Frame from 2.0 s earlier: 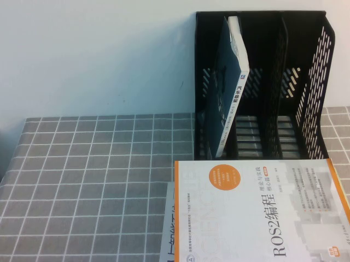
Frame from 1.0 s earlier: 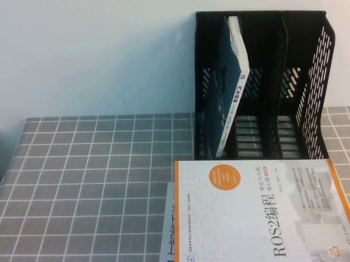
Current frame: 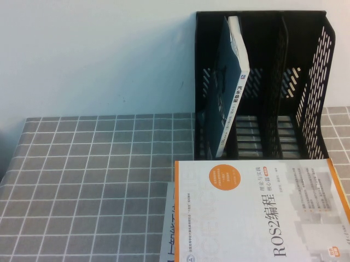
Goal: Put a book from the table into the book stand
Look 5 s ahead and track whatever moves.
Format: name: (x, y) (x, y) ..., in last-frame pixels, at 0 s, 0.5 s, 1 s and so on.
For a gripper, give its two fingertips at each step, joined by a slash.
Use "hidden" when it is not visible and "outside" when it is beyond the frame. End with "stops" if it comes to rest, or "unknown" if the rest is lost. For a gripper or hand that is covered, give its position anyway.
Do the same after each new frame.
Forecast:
white and orange ROS2 book: (261, 217) (261, 217) (261, 217) (261, 217) (254, 222) (244, 222) (234, 223) (225, 222) (221, 222) (217, 215) (218, 185)
robot's left gripper: outside (67, 184)/(67, 184) (132, 169)/(134, 166) (129, 159)/(130, 159) (112, 176)/(113, 175) (139, 201)/(154, 183) (147, 217)/(160, 195) (151, 219)/(161, 201) (152, 219)/(160, 205) (155, 208)/(156, 204) (151, 122)/(154, 118)
robot's right gripper: outside outside outside (349, 197)/(349, 197) (344, 206)/(344, 206) (317, 202)/(317, 202) (318, 199)/(318, 199) (309, 202)/(309, 202) (302, 201)/(302, 201) (305, 199)/(305, 199) (328, 168)/(328, 168)

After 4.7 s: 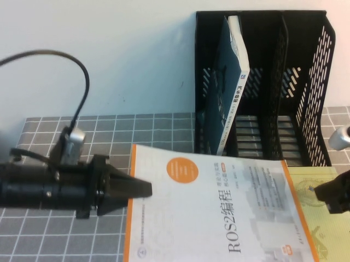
white and orange ROS2 book: (214, 211) (221, 167) (227, 123) (233, 80) (226, 87) (231, 86) (236, 85) (252, 90) (268, 94) stops
dark blue book with white spine: (225, 88) (220, 89) (215, 90) (211, 90) stops
robot's left gripper: (151, 192)/(153, 188) (178, 76)/(183, 72) (229, 10)/(236, 6) (201, 36)/(208, 32) (195, 44)/(202, 41) outside (223, 32)/(231, 30) (244, 15)/(266, 11) outside outside (73, 88)/(73, 88)
robot's right gripper: (317, 190)/(317, 190) (344, 158)/(344, 158) outside outside outside outside outside outside outside outside outside

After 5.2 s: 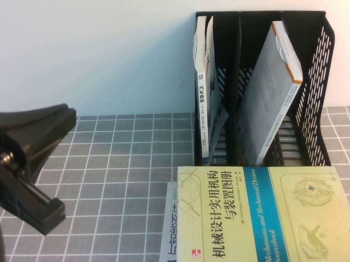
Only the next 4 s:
robot's left gripper: (74, 112)/(75, 112) (79, 141)/(79, 141) (10, 164)/(10, 164) outside stops

